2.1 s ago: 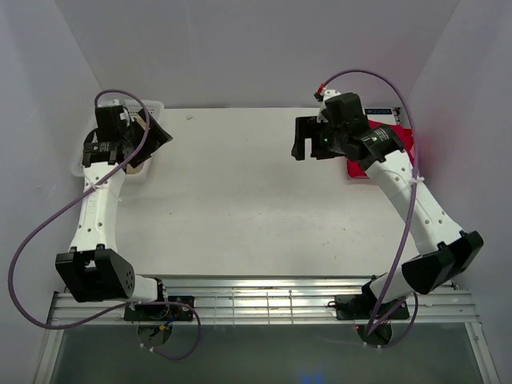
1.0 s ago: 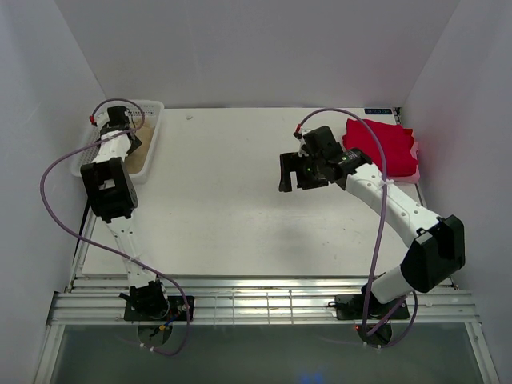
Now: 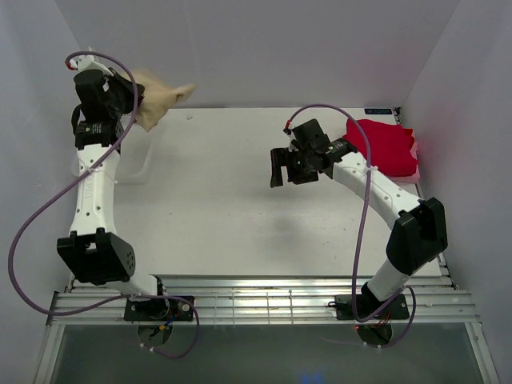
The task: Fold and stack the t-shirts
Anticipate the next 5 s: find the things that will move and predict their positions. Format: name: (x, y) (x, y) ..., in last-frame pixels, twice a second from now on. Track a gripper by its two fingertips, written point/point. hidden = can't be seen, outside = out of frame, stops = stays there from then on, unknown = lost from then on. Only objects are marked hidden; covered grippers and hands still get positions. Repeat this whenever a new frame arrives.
tan t-shirt: (153, 98) (205, 203) (258, 218) (282, 228) (280, 220) (279, 215) (292, 243) (304, 263) (303, 263) (278, 229) (235, 157)
robot's left gripper: (140, 88)/(140, 88) (203, 179)/(203, 179) (259, 203)/(271, 201) (233, 181)/(257, 176) (212, 200)/(236, 193) (206, 202)/(230, 194) (205, 208)/(228, 200) (206, 209)/(229, 201) (205, 211)/(228, 202) (204, 213)/(227, 204) (200, 212)/(224, 202)
robot's right gripper: (272, 185)/(294, 182) (279, 188)/(302, 185) (283, 193)/(307, 191) (279, 201)/(305, 196) (276, 209)/(290, 205) (266, 158)/(266, 158) (306, 263)/(325, 256) (266, 226)/(280, 221) (276, 244)/(285, 239) (264, 213)/(264, 213) (280, 194)/(280, 194)

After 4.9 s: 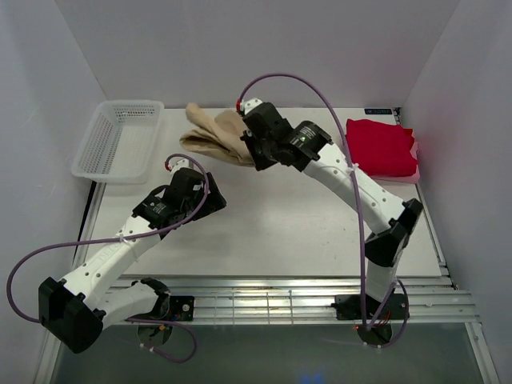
tan t-shirt: (219, 138) (277, 208) (284, 221) (284, 222) (286, 222) (286, 221) (282, 195) (267, 127) (280, 175) (286, 197) (286, 197)
robot's left gripper: (201, 211)/(224, 202) (202, 213)/(225, 204) (235, 206)/(253, 200) (260, 188)/(274, 184) (269, 184)/(279, 181) (269, 199)/(274, 198) (263, 162)/(263, 162) (258, 106)/(258, 106) (238, 183)/(250, 180) (269, 184)/(278, 182) (264, 200)/(271, 199)
robot's right gripper: (257, 160)/(257, 160) (312, 258)/(324, 251) (283, 215)/(296, 210) (293, 219)/(293, 219) (301, 218)/(301, 218) (303, 210)/(303, 210) (307, 176)/(307, 176) (304, 132)/(304, 132) (319, 203)/(321, 203) (291, 181)/(302, 180) (287, 194)/(293, 193)

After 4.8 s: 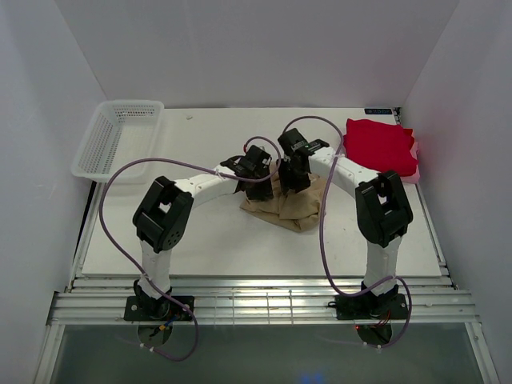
tan t-shirt: (286, 197) (286, 198) (272, 180) (267, 189) (269, 203) stops
robot's left gripper: (264, 198)/(273, 197) (267, 201)/(267, 201) (228, 163)/(228, 163) (202, 207)/(202, 207) (202, 197)/(215, 192) (240, 213)/(248, 213) (237, 202)/(250, 201) (232, 202)/(244, 202) (233, 198)/(241, 199) (232, 196)/(239, 196) (231, 196)/(237, 196)
robot's right gripper: (285, 192)/(296, 191) (291, 196)/(291, 196) (303, 146)/(303, 146) (336, 180)/(336, 180) (329, 188)/(340, 187) (304, 189)/(315, 188) (301, 196)/(311, 195) (301, 199)/(311, 197) (299, 198)/(309, 197) (283, 186)/(292, 185) (275, 192)/(284, 190)

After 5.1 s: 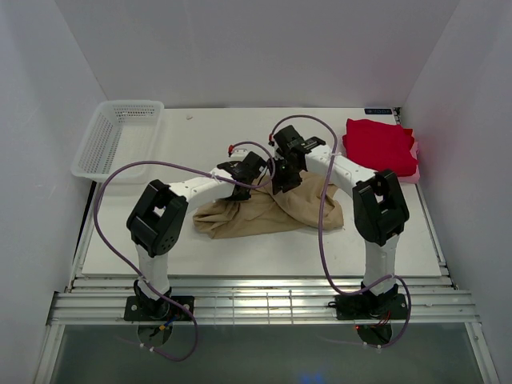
tan t-shirt: (270, 205) (270, 205) (270, 205) (270, 205) (270, 204) (270, 205) (269, 205) (269, 205) (269, 205) (269, 202) (268, 184)
robot's left gripper: (231, 196)/(237, 196) (231, 199)/(236, 199) (235, 198)/(235, 198) (235, 198)/(235, 198) (238, 178)/(238, 178) (235, 185)/(235, 185) (231, 183)/(231, 183) (226, 185)/(226, 185) (225, 185)/(225, 185) (224, 185)/(224, 185) (180, 134)/(180, 134)
robot's right gripper: (274, 193)/(283, 191) (274, 200)/(282, 198) (274, 200)/(281, 197) (278, 202)/(278, 202) (277, 188)/(280, 187) (275, 201)/(281, 198) (272, 202)/(278, 200) (269, 194)/(274, 192) (272, 197)/(274, 197) (275, 194)/(275, 194) (316, 122)/(316, 122)

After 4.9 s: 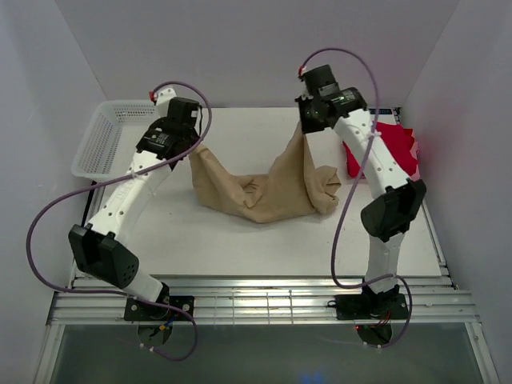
tan t-shirt: (268, 184) (265, 185) (261, 207) (261, 209) (261, 209) (261, 209) (261, 209) (261, 209) (259, 209) (264, 183) (264, 124)
robot's left gripper: (189, 138)/(189, 138) (146, 160)/(146, 160) (165, 179)/(165, 179) (180, 206)/(180, 206) (180, 206)/(180, 206) (181, 206)/(181, 206) (181, 206)/(181, 206) (181, 206)/(181, 206) (181, 218)/(181, 218) (217, 159)/(217, 159) (171, 70)/(171, 70)
robot's right gripper: (304, 131)/(304, 131) (353, 114)/(353, 114) (358, 159)/(358, 159) (316, 227)/(328, 227) (311, 218)/(323, 217) (313, 215)/(325, 214) (314, 218)/(325, 217) (318, 222)/(322, 221) (322, 209)/(322, 209) (304, 133)/(304, 133) (334, 48)/(334, 48)

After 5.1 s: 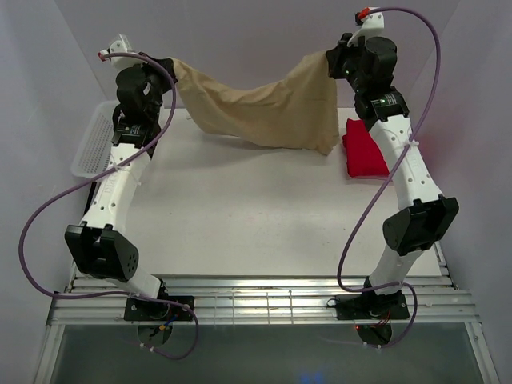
tan t-shirt: (264, 108) (254, 94) (284, 126) (274, 144) (270, 88) (268, 96) (265, 138) (266, 162) (271, 187) (276, 218) (264, 223)
robot's left gripper: (170, 60)/(170, 60) outside outside (182, 26)/(182, 26) outside (193, 99)/(193, 99) (194, 172)/(194, 172) (148, 104)/(148, 104) (87, 84)/(87, 84) (146, 129)/(146, 129) (168, 148)/(181, 138)
robot's right gripper: (331, 52)/(331, 52) (369, 5)/(369, 5) outside outside outside (331, 85)/(331, 85) (323, 158)/(323, 158) (377, 102)/(377, 102) (470, 60)/(470, 60) (381, 66)/(381, 66) (308, 96)/(324, 95)

